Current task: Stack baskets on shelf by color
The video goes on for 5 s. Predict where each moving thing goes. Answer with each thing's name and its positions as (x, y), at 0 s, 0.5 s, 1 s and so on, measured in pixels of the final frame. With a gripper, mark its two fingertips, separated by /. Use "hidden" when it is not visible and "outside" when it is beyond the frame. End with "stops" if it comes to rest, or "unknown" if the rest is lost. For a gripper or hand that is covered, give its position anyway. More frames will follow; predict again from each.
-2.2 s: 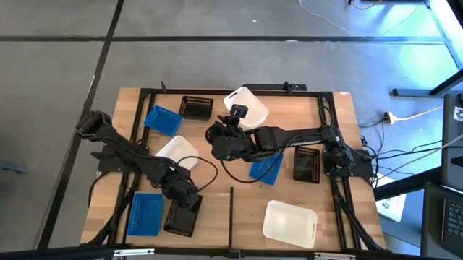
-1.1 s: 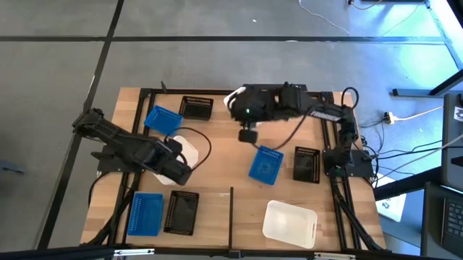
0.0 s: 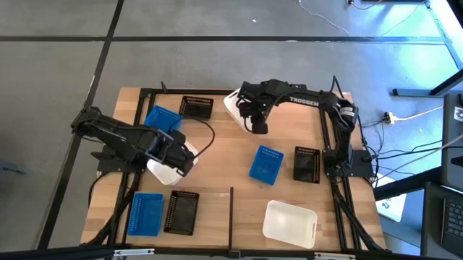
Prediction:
white plastic basket: (246, 108) (246, 108) (246, 108) (245, 107) (245, 107) (249, 103) (250, 97) (243, 100) (235, 117) (213, 155) (209, 162)
robot's left gripper: (175, 158)/(177, 159) (176, 156)/(178, 157) (176, 156)/(178, 157) (176, 156)/(178, 157) (176, 156)/(178, 157) (176, 156)/(178, 157) (176, 155)/(178, 157) (173, 139)/(175, 140) (167, 129)/(169, 130) (161, 126)/(163, 127) (161, 141)/(161, 143)
robot's right gripper: (253, 122)/(252, 118) (252, 126)/(252, 122) (252, 127)/(252, 123) (249, 125)/(249, 121) (248, 128)/(248, 124) (248, 121)/(248, 121) (243, 121)/(243, 121) (235, 126)/(235, 126) (222, 143)/(222, 143) (205, 179)/(205, 179) (201, 183)/(201, 183)

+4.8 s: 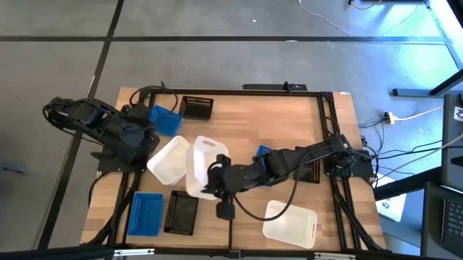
white plastic basket: (207, 168) (213, 153) (220, 142) (220, 142) (220, 142) (220, 142) (221, 142) stops
robot's left gripper: (158, 128)/(160, 129) (161, 176)/(161, 179) (171, 199)/(170, 201) (175, 200)/(175, 202) (177, 200)/(176, 202) (172, 204)/(171, 206) (172, 208)/(172, 210) (169, 224)/(168, 226) (164, 229)/(163, 230) (169, 215)/(168, 217) (163, 179)/(162, 181)
robot's right gripper: (202, 191)/(202, 191) (202, 174)/(202, 174) (207, 163)/(207, 163) (207, 164)/(207, 164) (208, 164)/(208, 164) (208, 164)/(208, 164) (208, 164)/(208, 164) (208, 161)/(208, 161) (209, 162)/(209, 162) (211, 164)/(211, 164) (214, 164)/(214, 164)

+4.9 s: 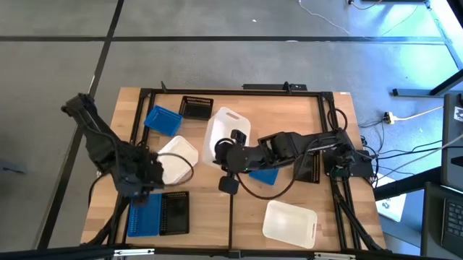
white plastic basket: (226, 139) (214, 156) (215, 169) (216, 182) (217, 191) (219, 195) (221, 198) (221, 201) stops
black perforated basket: (174, 213) (174, 213) (177, 213) (179, 213) (181, 212) stops
blue perforated basket: (144, 214) (144, 214) (146, 214) (149, 213) (151, 212) stops
robot's left gripper: (164, 186)/(164, 188) (159, 163)/(159, 165) stops
robot's right gripper: (214, 162)/(214, 162) (204, 179)/(204, 179) (199, 198)/(199, 198) (204, 208)/(204, 208) (207, 212)/(207, 212) (210, 213)/(210, 213) (213, 219)/(213, 219) (212, 223)/(212, 223) (210, 228)/(210, 228) (207, 231)/(207, 227) (206, 234)/(206, 228)

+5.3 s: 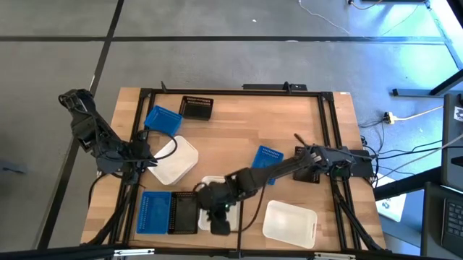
white plastic basket: (218, 204) (218, 204) (218, 204) (218, 204) (217, 211) stops
robot's left gripper: (158, 164)/(157, 166) (160, 161)/(159, 163) (161, 159)/(161, 161) (161, 159)/(161, 161) (161, 159)/(161, 161) (162, 157)/(162, 158) (161, 139)/(162, 141) (161, 131)/(162, 132) (167, 124)/(169, 124) (173, 122)/(174, 123) (176, 123)/(177, 123)
robot's right gripper: (208, 220)/(207, 214) (211, 167)/(212, 167) (223, 168)/(223, 168) (223, 173)/(223, 173) (222, 184)/(222, 184) (219, 166)/(219, 166) (226, 135)/(226, 135) (249, 109)/(249, 109) stops

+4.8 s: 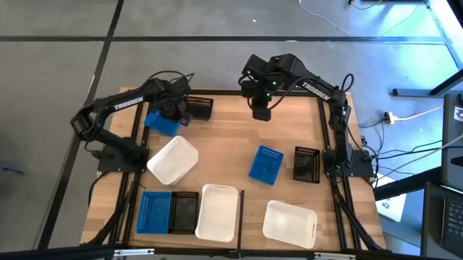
blue perforated basket: (163, 121) (163, 121) (163, 121) (162, 122) (162, 120) (162, 116) (162, 112) (164, 123) (157, 155) (154, 186) (151, 204)
robot's left gripper: (176, 121)/(178, 122) (179, 121)/(180, 122) (179, 121)/(180, 122) (179, 123)/(181, 124) (178, 125)/(180, 125) (178, 130)/(178, 130) (174, 122)/(174, 122) (170, 135)/(170, 135) (163, 182)/(163, 182) (148, 221)/(148, 221) (149, 222)/(149, 222)

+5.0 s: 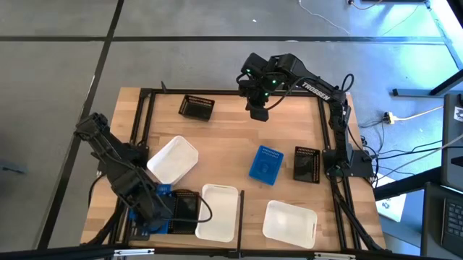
robot's left gripper: (149, 222)/(149, 222) (150, 221)/(150, 221) (151, 220)/(150, 221) (151, 219)/(151, 222) (164, 189)/(164, 192) (169, 155)/(171, 157) (173, 143)/(175, 145) stops
robot's right gripper: (247, 110)/(247, 110) (247, 110)/(247, 110) (247, 110)/(247, 110) (247, 110)/(247, 110) (253, 112)/(253, 112) (273, 121)/(273, 121) (296, 138)/(296, 138) (302, 153)/(304, 152) (296, 157)/(300, 157) (294, 161)/(297, 160) (295, 164)/(298, 163)

